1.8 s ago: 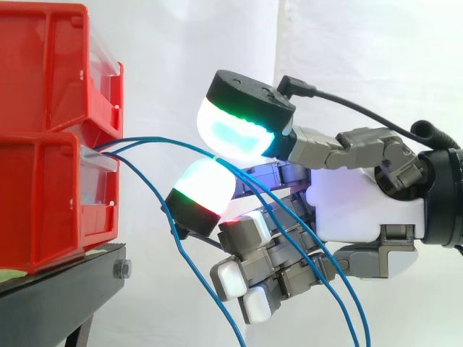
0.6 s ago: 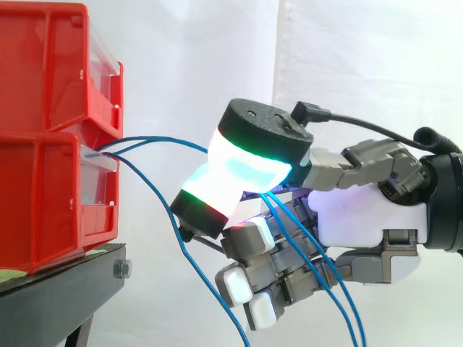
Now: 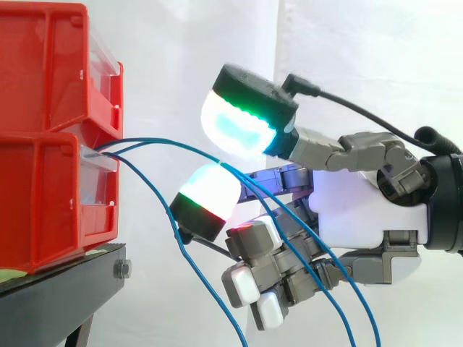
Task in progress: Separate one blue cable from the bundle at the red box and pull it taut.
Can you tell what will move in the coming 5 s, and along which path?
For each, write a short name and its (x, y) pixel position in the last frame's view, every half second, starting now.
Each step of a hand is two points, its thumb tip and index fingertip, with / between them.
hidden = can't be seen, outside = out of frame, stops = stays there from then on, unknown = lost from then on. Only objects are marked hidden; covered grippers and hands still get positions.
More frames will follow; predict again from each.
blue cable: (255, 192) (263, 195) (262, 197) (264, 192) (270, 190) (275, 189) (270, 200) (276, 199) (270, 195) (281, 187) (270, 207)
blue cable with yellow tag: (268, 193) (277, 198) (272, 198) (275, 192) (281, 189) (285, 189) (279, 202) (285, 195) (281, 194) (267, 197) (259, 202)
five-fingered robot hand: (218, 137)/(214, 176) (216, 152)/(217, 178) (220, 158)/(219, 180) (230, 164)/(221, 178) (223, 150)/(223, 173) (218, 143)/(225, 172) (225, 163)/(230, 186) (244, 188)/(231, 184) (219, 148)/(231, 183) (221, 153)/(232, 182) (230, 167)/(229, 181)

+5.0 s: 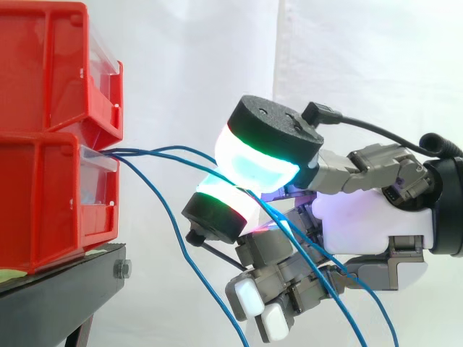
blue cable: (270, 207) (269, 196) (264, 194) (263, 196) (261, 197) (259, 198) (257, 200) (256, 202) (255, 203) (255, 204) (257, 210)
blue cable with yellow tag: (259, 202) (266, 196) (265, 195) (253, 198) (256, 198) (269, 197) (267, 199) (266, 201) (265, 203) (270, 205) (272, 212)
five-fingered robot hand: (230, 167)/(229, 181) (228, 153)/(223, 172) (227, 122)/(217, 175) (222, 146)/(216, 180) (218, 153)/(215, 181) (216, 139)/(213, 179) (217, 143)/(213, 182) (218, 147)/(212, 184) (218, 153)/(211, 186) (216, 163)/(211, 187) (218, 171)/(214, 192)

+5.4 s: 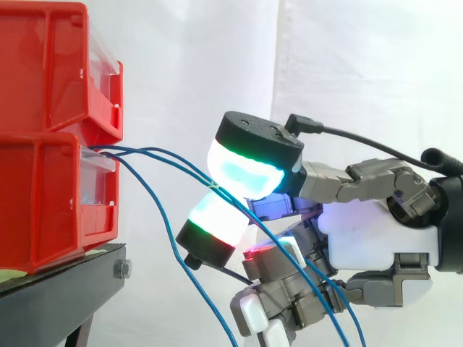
blue cable: (255, 219) (257, 214) (256, 211) (258, 211) (263, 205) (267, 206) (271, 207) (266, 206) (282, 182) (296, 148) (300, 149)
blue cable with yellow tag: (247, 212) (257, 207) (261, 205) (263, 204) (247, 203) (192, 216) (137, 229) (143, 233) (141, 233) (135, 232) (134, 232)
blue cable: (171, 238) (173, 238) (174, 238) (175, 238) (173, 238) (167, 238) (162, 238) (163, 238) (165, 238) (170, 238) (171, 238)
five-fingered robot hand: (224, 180)/(221, 202) (226, 159)/(219, 196) (225, 167)/(220, 193) (222, 165)/(220, 191) (221, 140)/(217, 180) (224, 134)/(215, 181) (228, 127)/(214, 182) (239, 150)/(228, 195) (257, 156)/(254, 183) (264, 120)/(265, 152) (266, 126)/(270, 153)

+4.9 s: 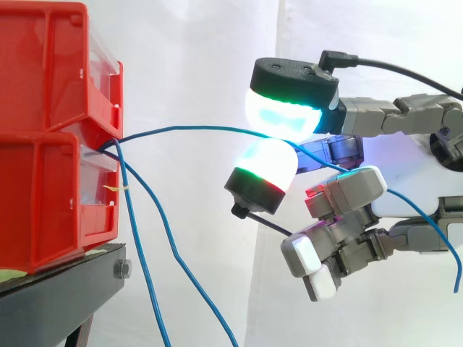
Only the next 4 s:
blue cable: (302, 150) (294, 147) (277, 149) (282, 167) (284, 173) stops
blue cable with yellow tag: (135, 232) (130, 232) (163, 234) (176, 234) stops
blue cable: (171, 238) (171, 238) (204, 237) stops
five-fingered robot hand: (265, 125)/(268, 152) (268, 130)/(274, 157) (326, 144)/(329, 171) (355, 168)/(356, 193) (360, 174)/(361, 199) stops

